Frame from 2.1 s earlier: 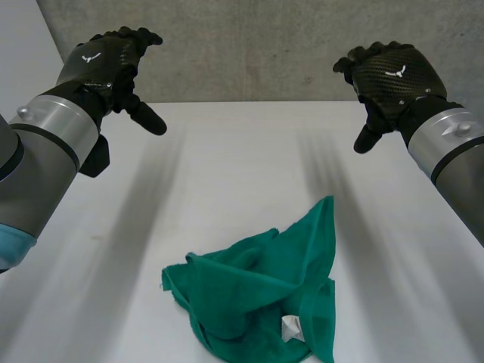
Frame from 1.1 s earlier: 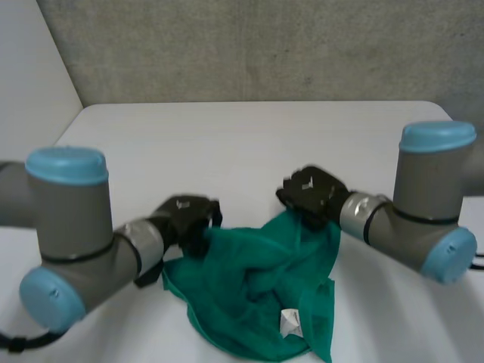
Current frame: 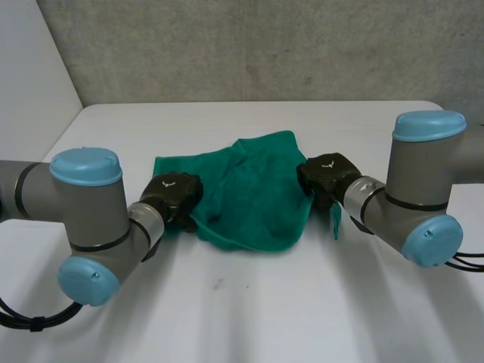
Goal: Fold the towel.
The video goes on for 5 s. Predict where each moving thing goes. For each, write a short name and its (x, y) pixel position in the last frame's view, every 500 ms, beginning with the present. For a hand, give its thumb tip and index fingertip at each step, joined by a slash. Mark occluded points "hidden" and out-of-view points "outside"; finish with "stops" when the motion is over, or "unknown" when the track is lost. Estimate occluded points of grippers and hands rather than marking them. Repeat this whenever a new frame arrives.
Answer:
green towel: (247, 195) (249, 195) (251, 194) (256, 204) (260, 212) (254, 203) (248, 194) (244, 190) (242, 193) (239, 197) (238, 198)
left robot hand: (192, 228)/(198, 206) (186, 228)/(191, 209) (179, 228)/(183, 212) (166, 223)/(173, 206) (153, 220)/(164, 200) (149, 228)/(162, 200) (145, 236)/(160, 199) (139, 242)/(153, 201) (129, 245)/(142, 208) (122, 233)/(133, 208) (119, 232)/(131, 210)
right robot hand: (321, 209)/(307, 192) (337, 209)/(325, 192) (354, 209)/(343, 191) (365, 213)/(347, 194) (373, 215)/(349, 196) (375, 214)/(356, 196) (376, 213)/(363, 195) (379, 213)/(369, 195) (381, 215)/(371, 197) stops

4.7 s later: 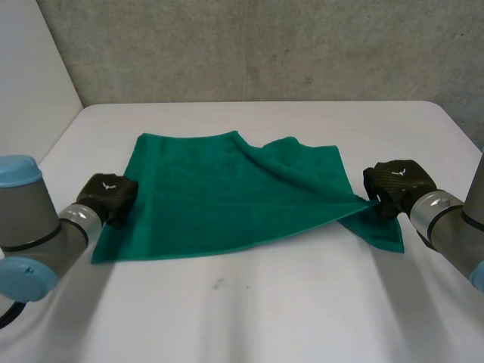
green towel: (238, 198) (238, 198) (238, 198) (238, 198) (242, 191) (249, 209) (256, 187) (263, 126) (267, 146) (265, 181) (268, 194)
left robot hand: (120, 225)/(131, 206) (119, 238)/(130, 212) (118, 251)/(130, 219) (117, 259)/(129, 223) (116, 238)/(124, 215) (96, 254)/(107, 237) (94, 234)/(106, 216) (112, 170)/(120, 155) (121, 171)/(128, 156) (115, 205)/(123, 190) (122, 203)/(133, 182)
right robot hand: (383, 216)/(372, 198) (383, 216)/(372, 199) (383, 217)/(372, 199) (383, 217)/(372, 200) (383, 216)/(373, 199) (401, 254)/(380, 233) (405, 240)/(382, 217) (393, 175)/(378, 152) (382, 191)/(376, 170) (400, 215)/(392, 197) (408, 203)/(393, 184)

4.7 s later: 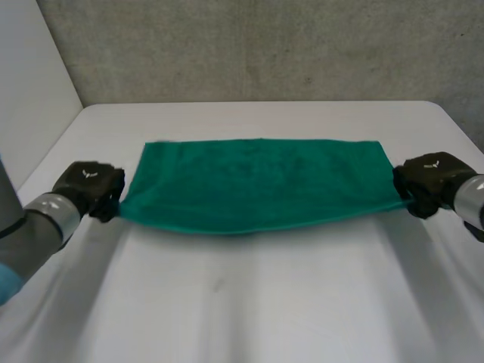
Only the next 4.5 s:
green towel: (262, 185) (272, 200) (274, 202) (274, 200) (271, 202) (267, 205) (263, 209) (258, 211) (253, 213) (247, 216)
left robot hand: (110, 216)/(118, 202) (130, 194)/(142, 169) (146, 175)/(162, 131) (147, 174)/(165, 115) (159, 179)/(178, 116) (183, 182)/(203, 116) (208, 184)/(229, 116) (202, 192)/(221, 124) (190, 202)/(204, 132) (213, 221)/(221, 155)
right robot hand: (414, 212)/(403, 196) (403, 197)/(387, 176) (396, 185)/(380, 146) (401, 207)/(391, 174) (389, 228)/(378, 198) (361, 232)/(344, 191) (333, 237)/(311, 184) (303, 223)/(279, 178) (273, 204)/(247, 173) (274, 221)/(252, 173)

